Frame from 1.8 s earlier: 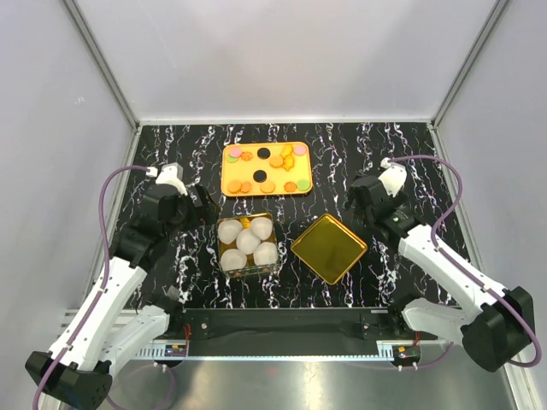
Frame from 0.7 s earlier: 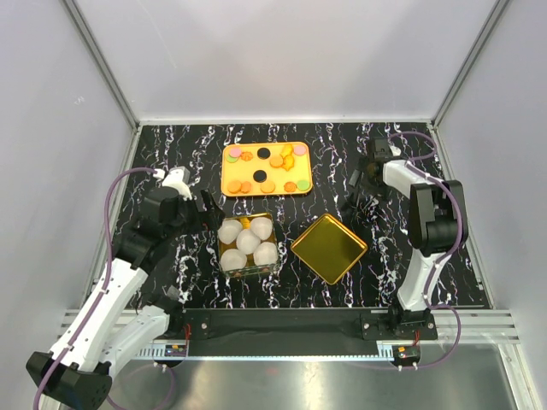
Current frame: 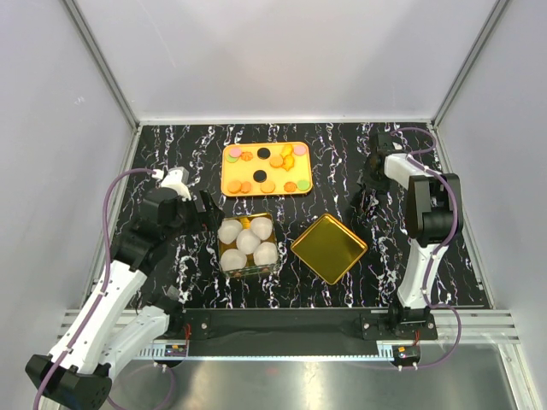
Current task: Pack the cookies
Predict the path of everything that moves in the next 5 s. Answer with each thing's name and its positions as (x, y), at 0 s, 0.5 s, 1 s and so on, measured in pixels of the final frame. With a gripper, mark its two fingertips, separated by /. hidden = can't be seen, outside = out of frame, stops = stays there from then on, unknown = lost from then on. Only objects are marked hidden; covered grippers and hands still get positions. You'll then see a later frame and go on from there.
metal tongs: (362, 203) (369, 185) (368, 173) (317, 177) (281, 179) (273, 182) (269, 184) (267, 185) (265, 186) (271, 184) (278, 179)
robot's right gripper: (365, 187)/(377, 192) (368, 175)/(384, 181) (359, 176)/(372, 179) (304, 167)/(317, 167) (277, 185)/(290, 182) (271, 187)/(285, 183) (268, 191)/(282, 187) (266, 190)/(281, 186) (263, 190)/(278, 186) (270, 190)/(286, 185) (279, 184)/(294, 180)

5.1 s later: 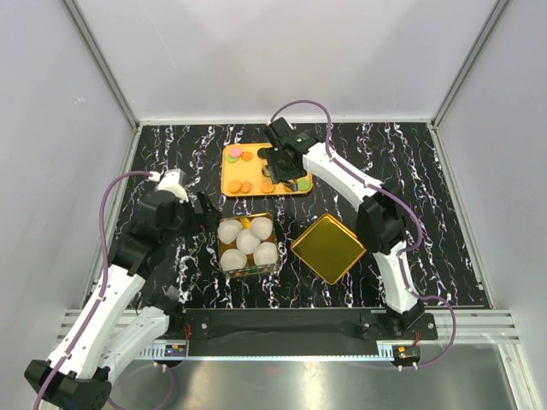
metal tongs: (280, 178) (280, 178) (279, 178) (278, 177) (278, 173) (276, 182) (259, 218) (249, 239) (249, 240) (252, 235) (268, 208)
black round cookie: (268, 171) (268, 171) (268, 171) (268, 168) (268, 162) (262, 171) (239, 208) (230, 231) stops
robot's right gripper: (278, 182)/(293, 178) (276, 181)/(290, 177) (275, 183)/(288, 180) (276, 184)/(286, 182) (277, 180)/(286, 178) (278, 177)/(288, 174) (257, 225)/(266, 220) (249, 245)/(257, 239) (247, 244)/(258, 237) (248, 243)/(260, 235) (275, 202)/(288, 197)

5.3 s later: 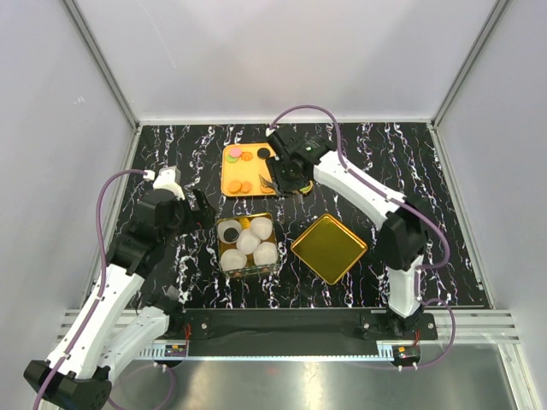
metal tongs: (280, 188) (277, 189) (276, 190) (277, 188) (276, 193) (273, 207) (273, 222) (277, 233) (278, 234) (269, 217) (275, 204)
orange round cookie: (268, 186) (268, 186) (268, 186) (268, 183) (264, 186) (258, 196) (257, 210) (262, 223) (264, 228) stops
robot's right gripper: (280, 193)/(292, 189) (274, 194)/(287, 189) (276, 196)/(289, 191) (280, 197)/(288, 194) (278, 185)/(286, 182) (278, 197)/(287, 193) (275, 231)/(283, 227) (279, 238)/(287, 233) (276, 239)/(289, 232) (269, 226)/(283, 219) (283, 194)/(297, 189)

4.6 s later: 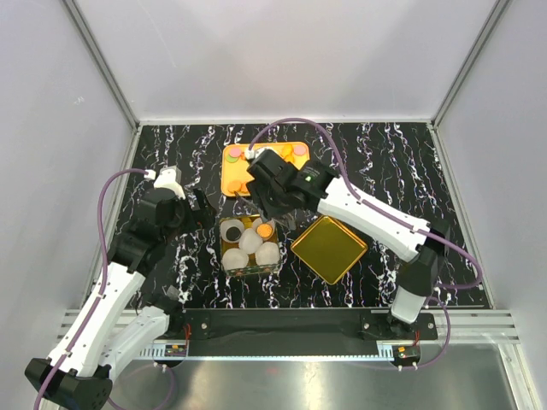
metal tongs: (266, 211) (278, 202) (291, 193) (299, 187) (296, 186) (293, 184) (291, 184) (291, 184) (292, 182) (293, 177) (289, 189)
orange swirl cookie: hidden hidden hidden (289, 186) (286, 183) (283, 179) (281, 177) (281, 176) (282, 175) (281, 171) (275, 182)
robot's right gripper: (264, 215)/(279, 207) (291, 191)/(305, 186) (296, 194)/(307, 190) (297, 197)/(308, 193) (296, 200)/(306, 197) (289, 184)/(298, 181) (287, 186)/(298, 182) (288, 187)/(299, 184) (291, 186)/(300, 183) stops

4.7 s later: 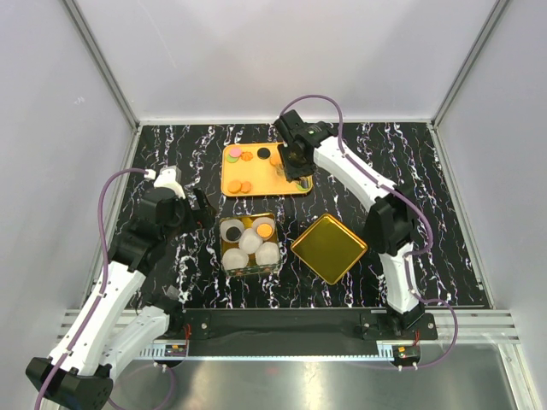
metal tongs: (293, 176) (285, 200) (276, 225) (271, 242) (270, 248) (271, 237) (276, 187) (270, 188) (265, 188) (262, 187) (269, 177)
orange swirl cookie: (281, 170) (270, 192) (259, 215) (253, 231) (252, 240) (253, 248) stops
orange round cookie: (245, 187) (245, 187) (245, 187) (245, 187) (245, 187) (245, 187) (245, 187) (245, 186) (245, 185) (246, 183) (254, 176)
robot's right gripper: (292, 180)/(300, 178) (286, 193)/(294, 190) (276, 228)/(284, 224) (269, 248)/(278, 243) (269, 253)/(280, 246) (268, 247)/(281, 238) (273, 191)/(286, 187) (262, 195)/(273, 191) (259, 198)/(269, 194) (261, 197)/(267, 195) (270, 179)/(275, 177)

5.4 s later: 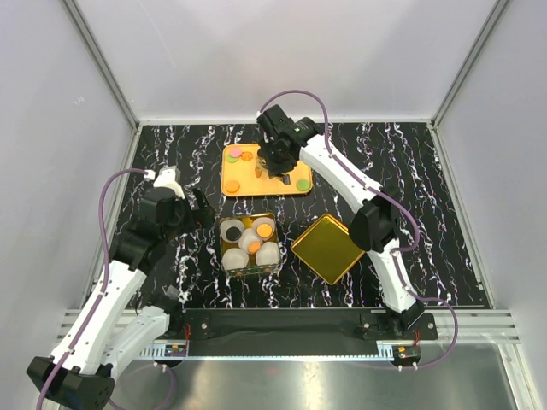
metal tongs: (273, 171) (274, 175) (264, 230) (261, 251) (259, 258) (257, 257) (263, 211) (251, 186) (247, 191) stops
orange round cookie: (258, 171) (255, 173) (240, 229) (237, 253) (236, 258) (240, 259) stops
robot's right gripper: (272, 176)/(277, 175) (273, 181)/(277, 179) (264, 234)/(269, 231) (262, 258)/(267, 254) (258, 264)/(264, 259) (255, 263)/(265, 256) (262, 217)/(275, 210) (248, 192)/(261, 186) (246, 195)/(259, 188) (245, 199)/(257, 193) (246, 198)/(255, 194)

